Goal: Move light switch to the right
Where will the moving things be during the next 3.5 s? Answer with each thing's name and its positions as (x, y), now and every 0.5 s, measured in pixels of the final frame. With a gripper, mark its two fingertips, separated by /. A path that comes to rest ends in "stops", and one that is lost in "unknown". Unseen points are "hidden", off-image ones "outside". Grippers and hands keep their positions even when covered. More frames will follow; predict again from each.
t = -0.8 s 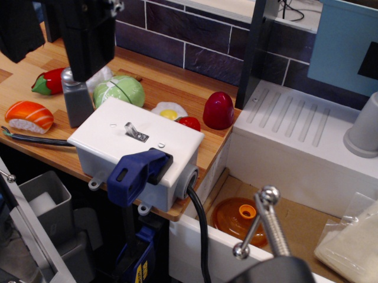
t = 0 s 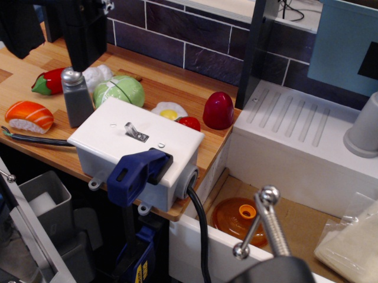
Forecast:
metal light switch toggle: (131, 130) (131, 130) (131, 130) (131, 130) (131, 130) (131, 130) (132, 129) (142, 133)
black robot gripper: (24, 56)/(82, 70) (51, 78)/(103, 92) (77, 99)/(124, 115) (95, 112)/(139, 128) (106, 118)/(149, 135) (111, 128)/(155, 146) (121, 134)/(167, 152) (133, 140)/(181, 159)

